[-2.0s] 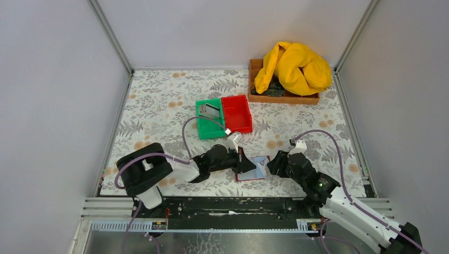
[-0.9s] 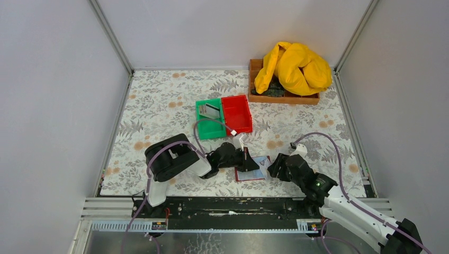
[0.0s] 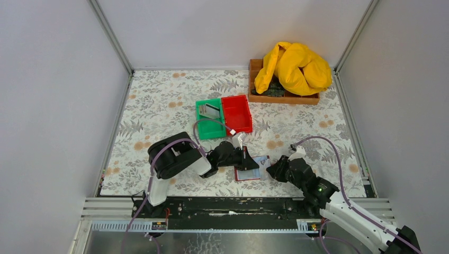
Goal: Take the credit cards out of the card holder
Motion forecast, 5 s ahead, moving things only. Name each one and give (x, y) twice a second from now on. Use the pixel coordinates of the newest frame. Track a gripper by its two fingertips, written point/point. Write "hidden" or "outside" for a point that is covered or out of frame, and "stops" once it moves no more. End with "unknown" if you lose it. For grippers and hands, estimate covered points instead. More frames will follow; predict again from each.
white credit card: (265, 168) (262, 167) (260, 169) (255, 175) (253, 177) (252, 175) (249, 162) (235, 144) (221, 125) (209, 110) (210, 111)
robot's left gripper: (258, 165)/(258, 165) (255, 166)/(255, 166) (253, 161)/(254, 162) (249, 158)/(249, 160) (251, 169)/(251, 172) (251, 172)/(251, 172) (247, 153)/(247, 153) (232, 117)/(232, 117) (212, 101)/(212, 101) (207, 101)/(207, 101) (210, 106)/(210, 106)
robot's right gripper: (267, 168)/(269, 168) (266, 167)/(266, 167) (262, 167)/(262, 167) (258, 174)/(258, 174) (257, 175)/(257, 175) (256, 175)/(256, 175) (266, 161)/(272, 159) (265, 161)/(272, 159) stops

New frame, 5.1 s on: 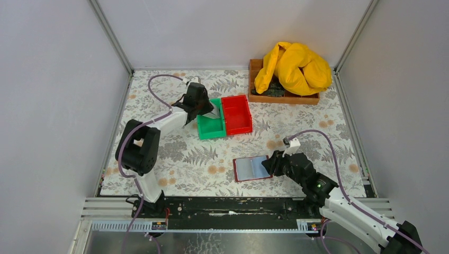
robot's left gripper: (211, 105)/(211, 105) (212, 103)/(213, 102) (206, 97)/(214, 94) (214, 100)/(214, 100) (230, 152)/(239, 153) (217, 154)/(222, 154) (207, 155)/(212, 154) (207, 157)/(212, 155) (219, 160)/(224, 160) (235, 170)/(235, 170) (251, 175)/(251, 175)
robot's right gripper: (262, 162)/(269, 160) (262, 162)/(269, 160) (262, 162)/(268, 161) (265, 162)/(265, 162) (258, 167)/(263, 165) (238, 170)/(251, 162) (237, 168)/(251, 161) (241, 166)/(249, 163) (247, 167)/(248, 167) (248, 169)/(248, 169) (250, 169)/(252, 168)

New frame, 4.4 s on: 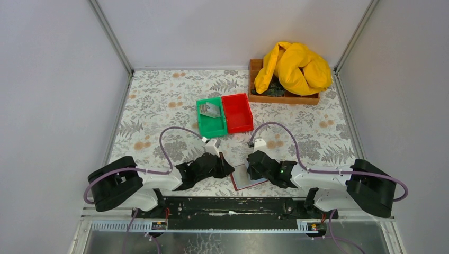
robot's left gripper: (234, 170)/(234, 170) (249, 174)/(249, 174) (254, 174)/(254, 174) (265, 167)/(265, 167) (251, 155)/(251, 155) (234, 174)/(234, 174) (236, 174)/(236, 174) (236, 176)/(236, 176) stops
robot's right gripper: (248, 169)/(248, 169) (250, 169)/(251, 169) (250, 163)/(260, 160) (260, 161)/(270, 158) (261, 162)/(267, 161) (250, 169)/(250, 169) stops

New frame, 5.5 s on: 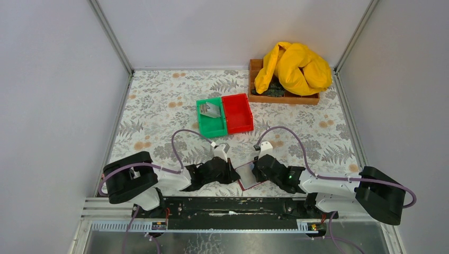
robot's left gripper: (240, 177)/(240, 177) (245, 172)/(245, 172) (247, 172)/(247, 172) (252, 169)/(252, 169) (258, 167)/(258, 167) (246, 183)/(246, 183) stops
robot's right gripper: (252, 170)/(252, 170) (251, 171)/(251, 171) (252, 171)/(253, 170) (257, 167)/(261, 166) (260, 165)/(260, 165) (255, 169)/(255, 169) (251, 171)/(251, 171) (253, 172)/(253, 172) (249, 177)/(253, 174) (247, 178)/(251, 176) (246, 181)/(247, 180)

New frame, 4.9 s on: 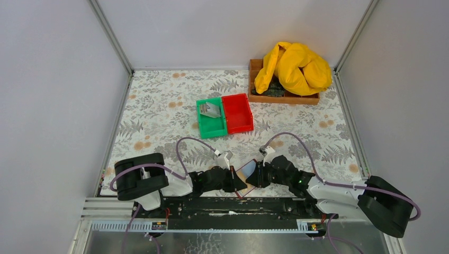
red card holder: (248, 178) (246, 181) (245, 177) (243, 173) (243, 173) (243, 172) (244, 172) (244, 171) (243, 170) stops
robot's left gripper: (246, 186)/(246, 186) (246, 186)/(246, 186) (254, 201)/(254, 201) (235, 196)/(235, 196) (222, 179)/(222, 179) (231, 183)/(231, 183) (231, 182)/(231, 182) (230, 180)/(230, 180) (230, 180)/(230, 180) stops
robot's right gripper: (246, 180)/(248, 179) (247, 182)/(247, 182) (243, 180)/(243, 180) (241, 173)/(241, 173) (241, 173)/(241, 173) (242, 171)/(242, 171) (239, 171)/(242, 170) (239, 173)/(244, 171) (239, 173)/(243, 171) (237, 170)/(240, 169) (235, 172)/(237, 171)

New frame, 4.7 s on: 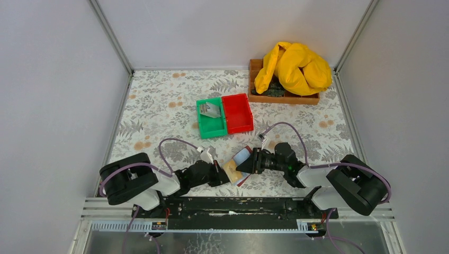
red card holder: (240, 167) (243, 167) (247, 167) (248, 168) (248, 168) (250, 170) (249, 170) (249, 172) (246, 175) (246, 174) (246, 171)
robot's left gripper: (232, 179)/(232, 179) (234, 179)/(234, 179) (236, 179)/(236, 179) (237, 179)/(237, 179) (237, 179)/(237, 179) (236, 179)/(236, 179) (235, 179)/(235, 179) (230, 173)/(230, 173) stops
robot's right gripper: (237, 170)/(239, 169) (236, 173)/(238, 172) (243, 171)/(246, 169) (242, 175)/(245, 173) (243, 174)/(246, 172) (247, 173)/(250, 171) (245, 172)/(248, 171) (243, 176)/(245, 174) (244, 175)/(246, 174) (241, 173)/(244, 173) (239, 169)/(242, 169)

